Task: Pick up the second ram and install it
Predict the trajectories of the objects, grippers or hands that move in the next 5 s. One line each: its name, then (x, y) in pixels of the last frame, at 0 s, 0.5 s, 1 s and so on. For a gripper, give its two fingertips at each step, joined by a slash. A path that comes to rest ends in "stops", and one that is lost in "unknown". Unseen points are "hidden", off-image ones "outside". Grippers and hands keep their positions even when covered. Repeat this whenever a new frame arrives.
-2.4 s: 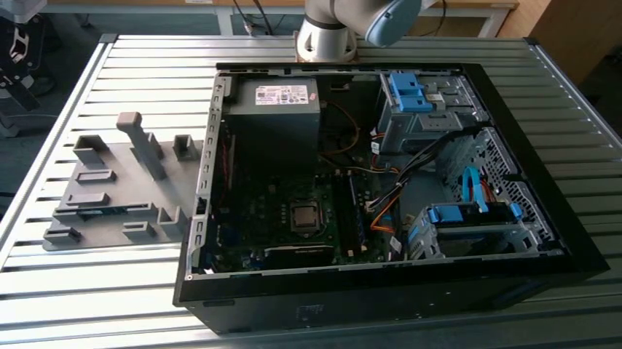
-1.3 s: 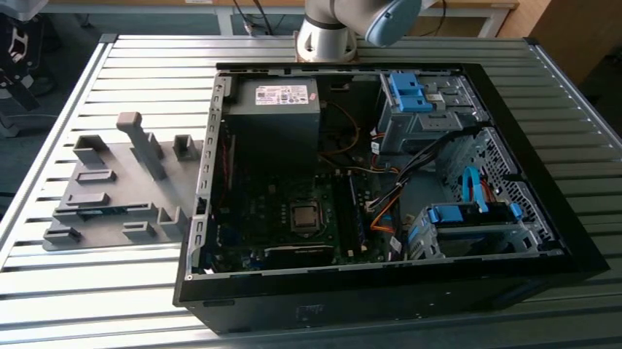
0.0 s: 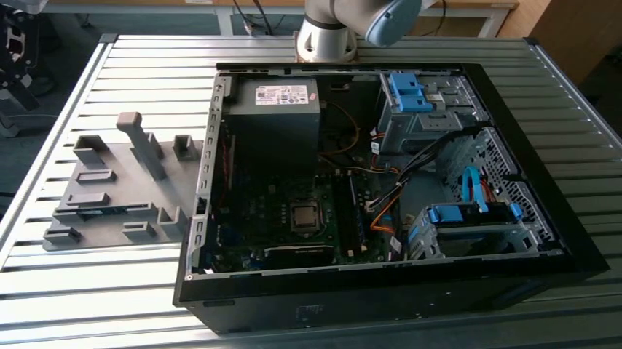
gripper: (32, 108)/(32, 108) (32, 108)/(32, 108) (32, 108)/(31, 108) (31, 108)/(31, 109) (31, 109)/(30, 109) (29, 110)/(29, 110) (31, 108)/(27, 112) (33, 108)/(26, 116) (33, 111)/(26, 120) (32, 112)/(26, 121) (38, 119)/(31, 127)

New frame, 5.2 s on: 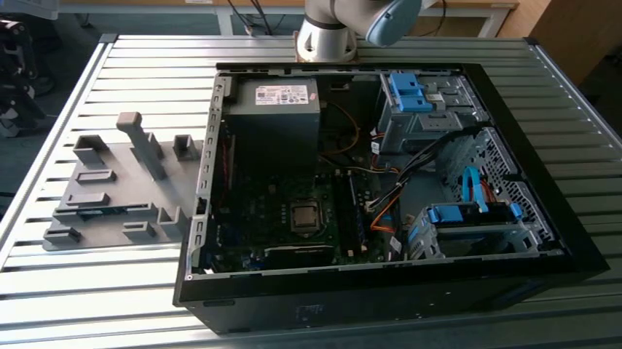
gripper: (38, 119)/(32, 127) (38, 119)/(32, 128) (39, 120)/(32, 128) (38, 121)/(32, 129) (38, 125)/(32, 134) (39, 129)/(34, 137) (42, 133)/(37, 142) (44, 137)/(38, 146) (46, 140)/(38, 153) (49, 143)/(41, 157) (52, 146)/(45, 159)

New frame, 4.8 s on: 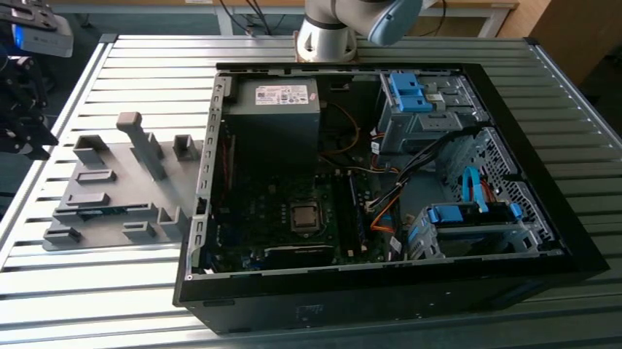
gripper: (51, 145)/(43, 158) (53, 146)/(46, 160) (54, 147)/(47, 160) (55, 148)/(48, 161) (55, 148)/(48, 161) (57, 150)/(50, 163) (58, 152)/(52, 165) (59, 153)/(53, 166) (61, 155)/(54, 168) stops

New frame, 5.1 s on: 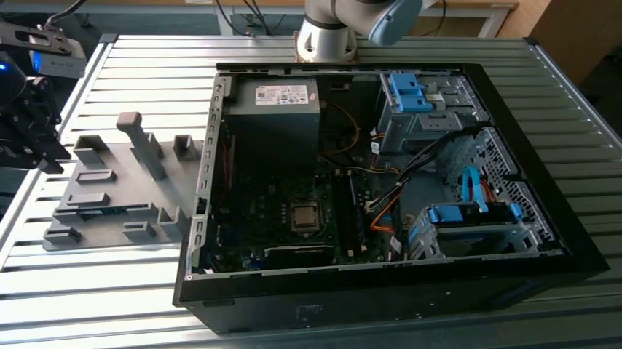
gripper: (64, 159)/(58, 172) (66, 162)/(60, 175) (67, 164)/(61, 176) (68, 165)/(62, 178) (69, 166)/(64, 179) (71, 168)/(65, 181) (72, 170)/(66, 183) (73, 172)/(67, 185) stops

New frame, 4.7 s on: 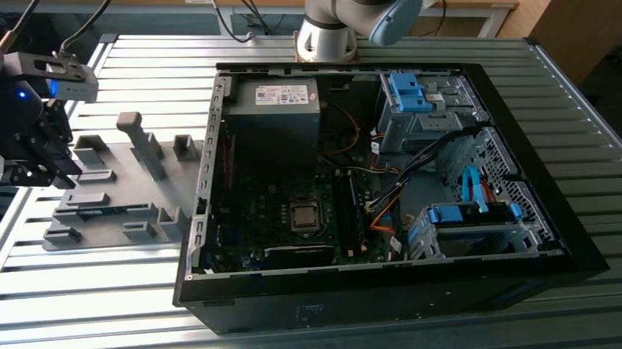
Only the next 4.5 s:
gripper: (75, 174)/(69, 187) (76, 175)/(70, 188) (77, 177)/(71, 189) (78, 178)/(73, 191) (79, 179)/(74, 192) (80, 181)/(75, 193) (82, 185)/(77, 197) (85, 188)/(80, 200) (88, 192)/(83, 204) (90, 194)/(85, 206)

